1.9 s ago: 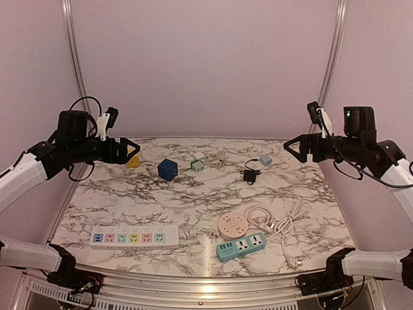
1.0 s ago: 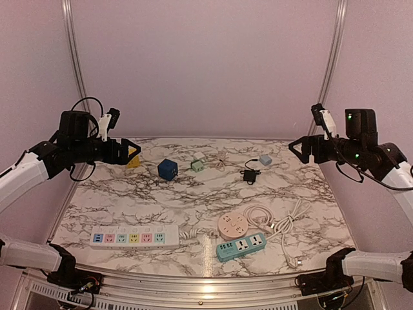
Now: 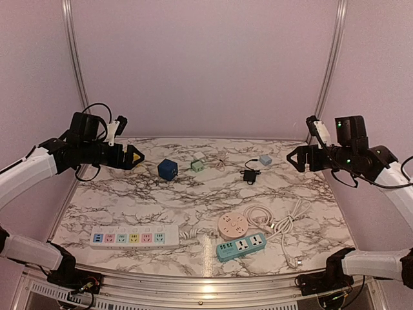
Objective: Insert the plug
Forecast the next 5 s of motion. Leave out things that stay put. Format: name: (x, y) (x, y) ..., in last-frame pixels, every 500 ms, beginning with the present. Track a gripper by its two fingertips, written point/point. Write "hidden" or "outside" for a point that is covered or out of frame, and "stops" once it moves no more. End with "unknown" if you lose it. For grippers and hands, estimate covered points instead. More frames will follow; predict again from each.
robot's left gripper: (124, 154)/(144, 158) (132, 159)/(153, 164) (139, 167)/(159, 175) (151, 179)/(170, 190) (160, 193)/(178, 208) (161, 204)/(176, 223) (150, 207)/(162, 230) (153, 217)/(158, 242) (156, 220)/(159, 244) stops
robot's right gripper: (288, 157)/(309, 154) (286, 164)/(308, 161) (285, 166)/(306, 164) (285, 168)/(305, 166) (283, 173)/(303, 171) (279, 179)/(299, 177) (278, 180)/(297, 178) (275, 181)/(294, 179) stops

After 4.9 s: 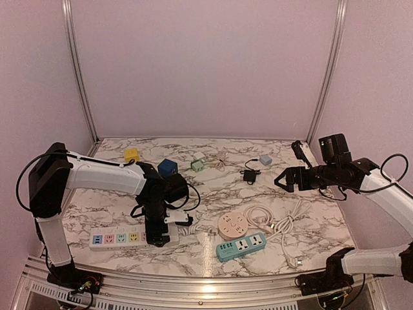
white power strip with coloured sockets: (134, 237) (133, 237) (129, 231) (145, 215) (168, 210) (179, 210) stops
robot's left gripper: (157, 222)/(160, 246) (156, 221)/(160, 243) (151, 213)/(156, 234) (164, 199)/(170, 219) (194, 194)/(198, 214) (202, 195)/(206, 218) (200, 188)/(208, 213) (175, 158)/(193, 179) (145, 148)/(169, 157) (150, 153)/(171, 160) (157, 159)/(175, 167)
robot's right gripper: (275, 182)/(293, 180) (271, 177)/(289, 177) (257, 168)/(276, 167) (257, 166)/(277, 165) (261, 166)/(281, 165) (262, 169)/(283, 167) (263, 169)/(283, 168) (265, 170)/(287, 168) (268, 167)/(291, 165) (265, 169)/(288, 167) (263, 170)/(285, 168)

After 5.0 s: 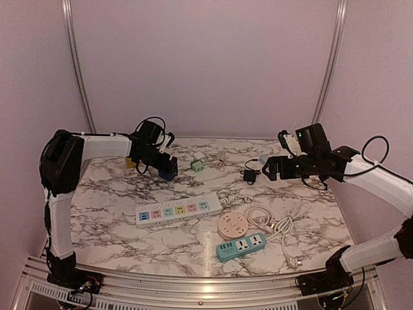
blue cube plug adapter: (168, 170) (168, 170) (168, 170) (168, 170) (168, 170) (168, 170) (168, 170) (169, 170) (170, 166) (182, 151) (194, 146)
robot's left gripper: (157, 160)/(175, 168) (156, 161)/(174, 170) (159, 161)/(174, 169) (161, 163)/(176, 171) (162, 162)/(177, 169) (158, 159)/(175, 168) (159, 161)/(174, 169) (163, 164)/(174, 170) (164, 164)/(174, 169) (169, 136)/(180, 140) (185, 143)/(200, 147)
robot's right gripper: (263, 170)/(285, 168) (262, 169)/(284, 167) (260, 170)/(282, 167) (258, 168)/(279, 165) (262, 165)/(283, 161) (263, 169)/(283, 165) (262, 170)/(282, 166) (262, 170)/(282, 166) (261, 170)/(281, 165) (246, 164)/(263, 155) (212, 177)/(226, 149)

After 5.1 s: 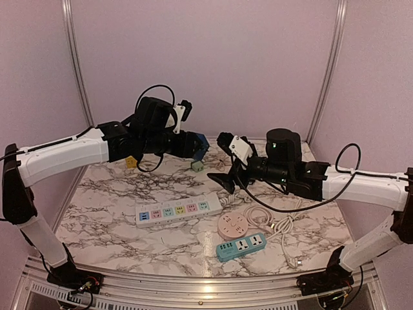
blue cube plug adapter: (197, 147) (208, 154) (208, 153) (214, 148) (224, 140) (225, 147) (223, 153) (222, 150) (219, 149) (219, 148) (208, 165)
robot's left gripper: (186, 141)/(201, 144) (196, 147)/(212, 151) (198, 148)/(213, 152) (180, 126)/(205, 128) (171, 146)/(188, 166) (192, 143)/(196, 171) (201, 142)/(201, 170) (207, 144)/(207, 170) (209, 144)/(209, 168) (212, 144)/(211, 160) (199, 159)/(204, 175)
robot's right gripper: (208, 175)/(223, 147) (201, 168)/(217, 141) (203, 160)/(211, 146) (208, 162)/(217, 148) (232, 139)/(237, 128) (240, 149)/(235, 136) (237, 155)/(229, 142) (234, 153)/(227, 140) (231, 151)/(226, 139) (230, 151)/(226, 139) (228, 162)/(226, 127)

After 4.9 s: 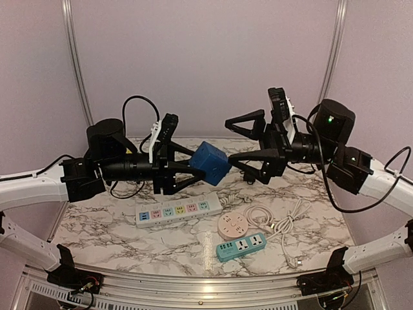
blue cube plug adapter: (210, 163) (199, 174) (193, 185) (191, 191) (206, 189) (210, 167) (207, 167) (205, 162) (200, 163) (200, 163) (203, 161)
robot's left gripper: (201, 158)/(205, 174) (190, 166)/(194, 184) (185, 176)/(188, 195) (182, 177)/(184, 197) (165, 157)/(170, 192) (188, 163)/(188, 197) (196, 156)/(195, 189) (198, 152)/(199, 183) (196, 150)/(197, 181) (198, 149)/(199, 179) (201, 153)/(201, 181)
robot's right gripper: (228, 159)/(226, 125) (214, 195)/(210, 162) (199, 202)/(194, 173) (194, 194)/(191, 179) (213, 199)/(209, 180) (217, 174)/(214, 157) (213, 174)/(210, 157) (212, 170)/(209, 153) (204, 172)/(203, 157) (207, 169)/(205, 153) (209, 168)/(208, 151)

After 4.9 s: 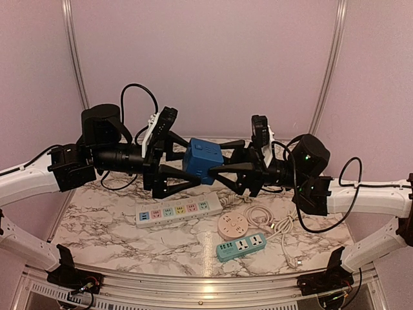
blue cube plug adapter: (203, 161) (205, 160) (204, 163) (199, 171) (194, 177) (192, 180) (195, 181) (203, 174) (204, 177) (202, 189) (199, 199)
robot's left gripper: (200, 152)/(200, 181) (205, 159)/(204, 186) (205, 163)/(204, 181) (197, 173)/(197, 193) (191, 178)/(191, 198) (189, 181)/(190, 200) (160, 155)/(169, 181) (125, 151)/(145, 162) (123, 163)/(145, 167) (122, 186)/(144, 185) (120, 191)/(142, 187)
robot's right gripper: (209, 168)/(207, 151) (212, 164)/(211, 147) (211, 167)/(211, 151) (204, 161)/(205, 131) (197, 189)/(198, 164) (196, 191)/(195, 177) (196, 186)/(198, 174) (202, 178)/(211, 169) (203, 186)/(215, 181) (199, 189)/(213, 186) (187, 202)/(202, 199)

